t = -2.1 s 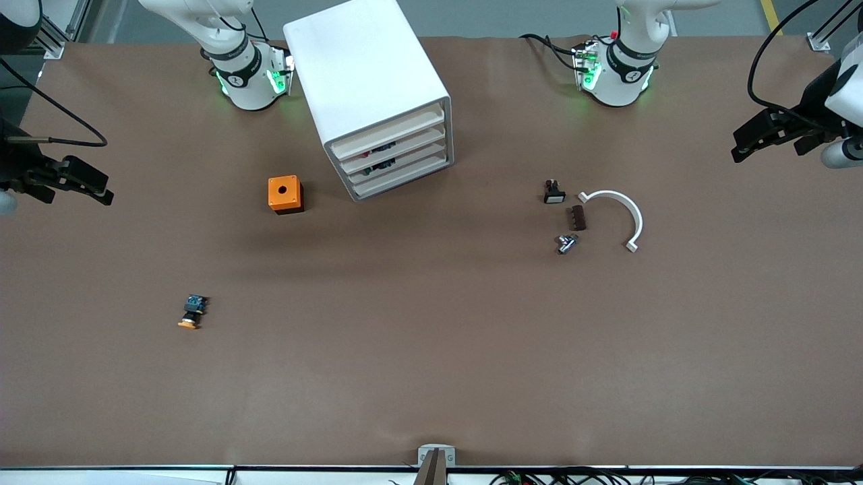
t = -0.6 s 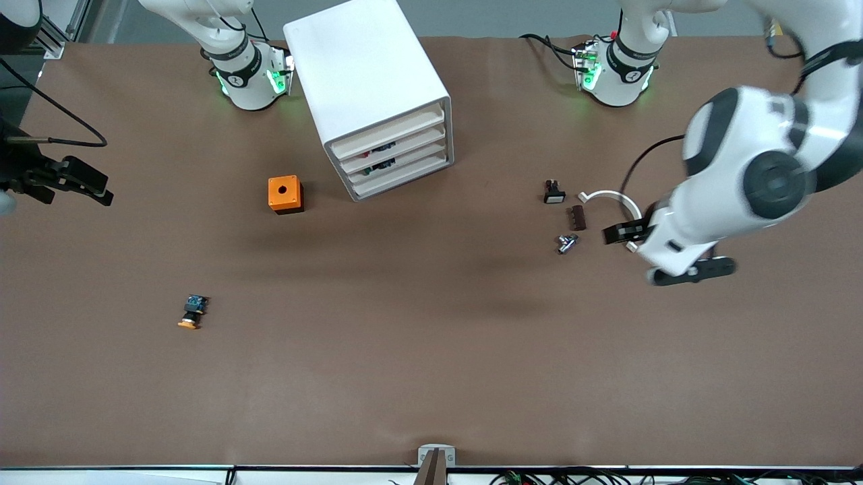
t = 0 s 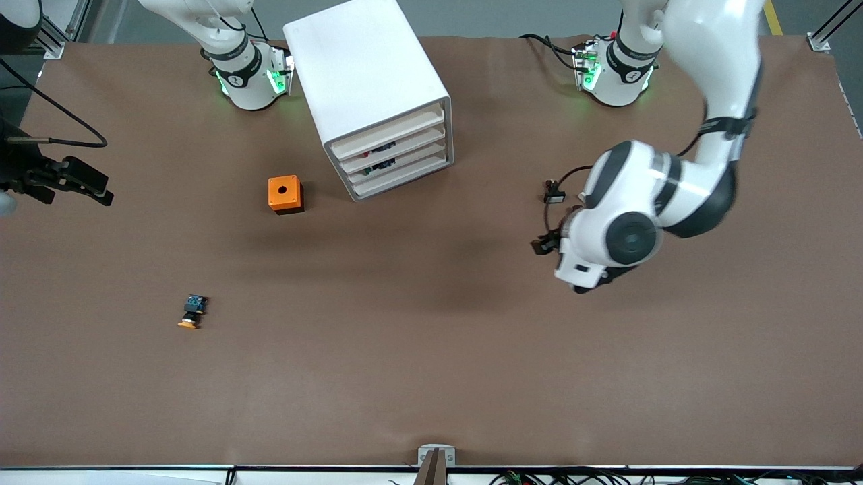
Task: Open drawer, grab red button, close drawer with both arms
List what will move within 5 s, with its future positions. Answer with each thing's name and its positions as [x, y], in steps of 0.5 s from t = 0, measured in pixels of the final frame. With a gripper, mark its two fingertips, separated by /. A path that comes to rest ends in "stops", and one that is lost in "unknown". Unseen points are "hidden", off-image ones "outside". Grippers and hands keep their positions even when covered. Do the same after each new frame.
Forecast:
white drawer: [383, 119] [383, 119] [383, 119] [383, 119] [383, 119] [383, 119] [383, 120] [390, 138] [399, 162] [403, 171] [403, 171]
red push button: [379, 148] [379, 148] [379, 148] [379, 148] [379, 148] [379, 148] [379, 149] [386, 168] [395, 192] [399, 201] [399, 201]
robot's left gripper: [540, 239]/[576, 220] [493, 227]/[520, 199] [449, 208]/[462, 175] [423, 187]/[421, 155] [411, 165]/[406, 141] [412, 154]/[408, 136] [409, 144]/[408, 140] [416, 167]/[415, 163] [427, 197]/[426, 193] [439, 218]/[436, 204] [483, 249]/[478, 218]
robot's right gripper: [55, 199]/[109, 201] [64, 204]/[116, 206] [85, 216]/[135, 218] [103, 227]/[150, 228] [126, 236]/[171, 236] [154, 234]/[196, 241] [199, 222]/[236, 240] [249, 210]/[280, 237] [307, 196]/[335, 226] [356, 190]/[382, 221] [376, 185]/[401, 214]

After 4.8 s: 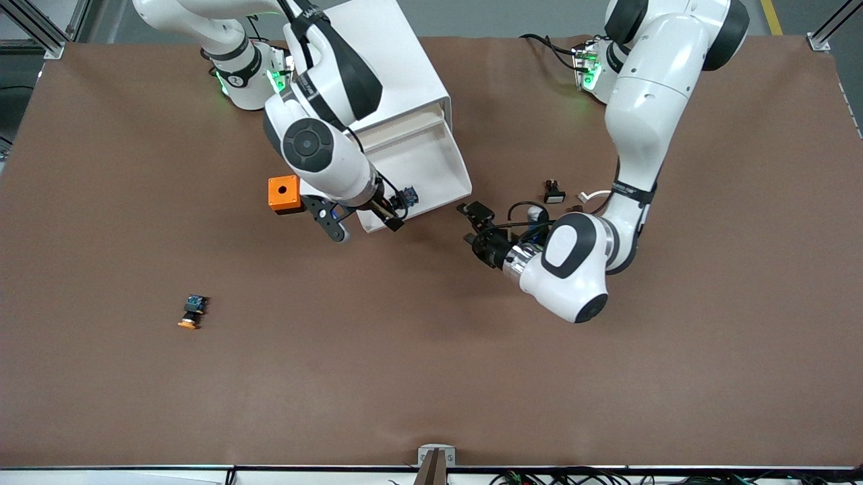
white drawer: [403, 171] [403, 171] [403, 171] [403, 171] [403, 171] [403, 171] [403, 171] [403, 170] [402, 169] [399, 161] [390, 141]
red push button: [399, 201] [399, 201] [397, 201] [386, 206] [318, 236] [238, 276] [210, 308] [217, 320] [222, 321] stops
robot's left gripper: [466, 235]/[459, 208] [518, 269]/[515, 235] [544, 269]/[541, 232] [557, 266]/[557, 225] [572, 267]/[577, 223] [552, 255]/[572, 214] [507, 247]/[535, 213] [462, 245]/[496, 223] [427, 234]/[462, 221] [409, 213]/[445, 202] [399, 197]/[435, 188]
robot's right gripper: [370, 190]/[395, 219] [385, 180]/[409, 208] [394, 186]/[408, 202] [389, 192]/[400, 204] [323, 220]/[337, 231] [219, 262]/[236, 268] [207, 300]/[223, 303] [212, 313]/[227, 315] [212, 314]/[234, 318] [190, 325]/[225, 329] [128, 321]/[170, 318]

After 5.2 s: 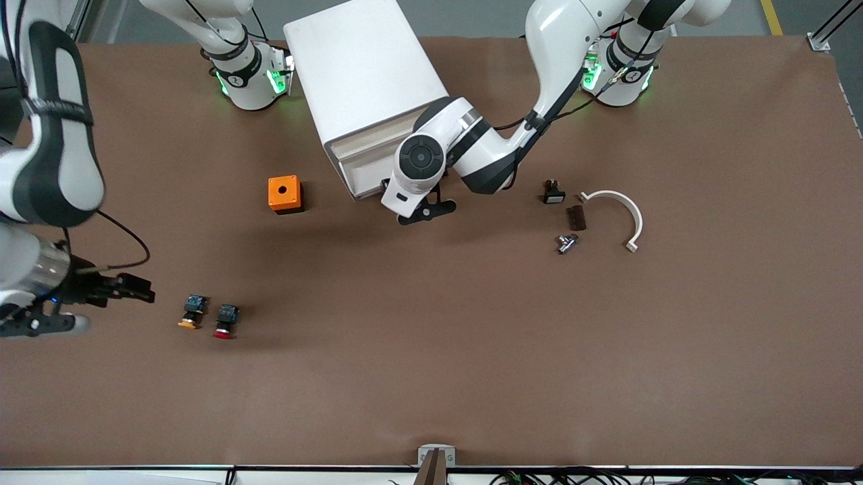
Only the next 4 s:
robot's left gripper: [394, 188]/[429, 178] [384, 169]/[418, 161] [385, 169]/[419, 161] [451, 247]/[487, 231] [570, 277]/[613, 259] [683, 258]/[735, 245] [711, 205]/[770, 192] [711, 180]/[769, 169] [725, 157]/[781, 149]
robot's right gripper: [106, 302]/[150, 298] [59, 230]/[110, 225] [52, 190]/[104, 185] [53, 187]/[107, 186] [58, 189]/[113, 188] stops

